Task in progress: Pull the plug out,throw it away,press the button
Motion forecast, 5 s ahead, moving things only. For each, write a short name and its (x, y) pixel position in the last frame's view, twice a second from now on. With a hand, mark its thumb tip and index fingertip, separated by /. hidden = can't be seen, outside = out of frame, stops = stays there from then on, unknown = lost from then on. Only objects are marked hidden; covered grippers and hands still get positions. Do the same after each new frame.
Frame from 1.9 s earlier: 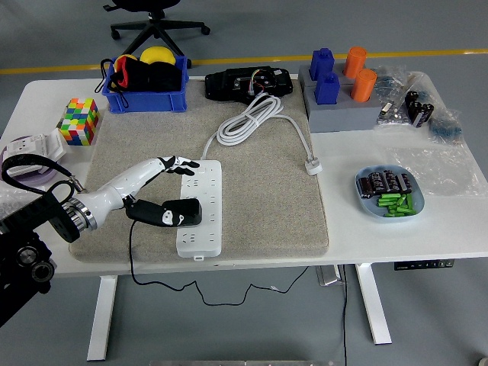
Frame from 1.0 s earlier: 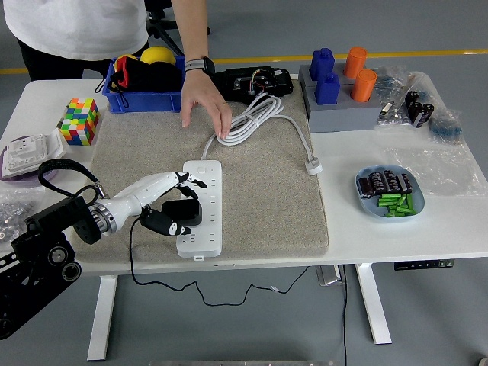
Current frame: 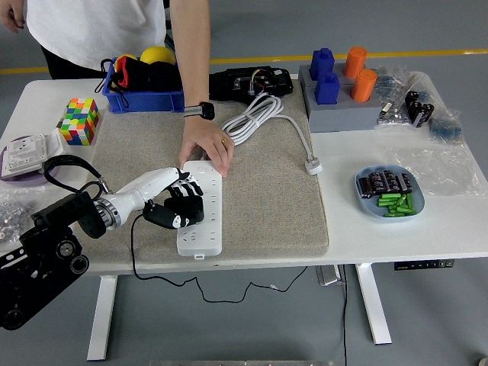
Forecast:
black power adapter plug: (184, 210) (181, 189) (160, 178) (151, 180) (143, 177) stops
white and black robot hand: (195, 221)/(202, 194) (192, 200)/(197, 173) (172, 186)/(173, 162) (163, 188)/(163, 164) (162, 182)/(163, 141) (185, 177)/(192, 146) (194, 167)/(205, 160) (191, 162)/(204, 166) (191, 164)/(203, 168) (190, 167)/(203, 169) (189, 154)/(204, 155)
human hand on the right: (181, 168)/(224, 176) (185, 162)/(224, 175) (192, 154)/(224, 169) (199, 153)/(223, 165) (201, 153)/(223, 163) (201, 152)/(223, 165) (201, 152)/(221, 165) stops
human hand on the left: (22, 27)/(17, 32) (21, 40)/(18, 47) (32, 52)/(33, 58) (73, 50)/(74, 56) (92, 48)/(92, 53) (96, 51)/(95, 57) (97, 53)/(96, 59) (97, 53)/(96, 59) (97, 53)/(96, 59) (97, 53)/(96, 59) (89, 48)/(89, 54)

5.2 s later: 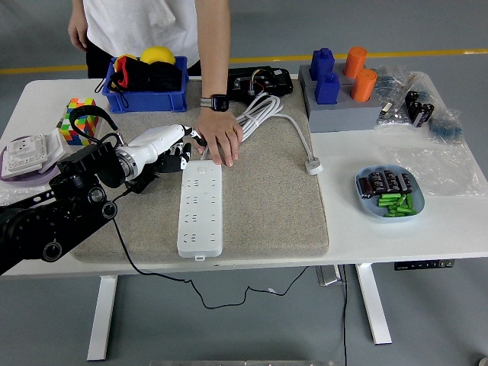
white and black robot hand: (188, 144)/(204, 145) (134, 150)/(136, 123) (87, 140)/(71, 111) (65, 129)/(43, 100) (54, 122)/(29, 94) (52, 119)/(27, 92) (50, 119)/(24, 92) (50, 121)/(26, 94) (52, 119)/(29, 92) (54, 115)/(31, 87) (58, 118)/(36, 90)
human hand on the right: (201, 153)/(218, 164) (167, 71)/(179, 69) outside outside outside outside outside outside outside outside outside

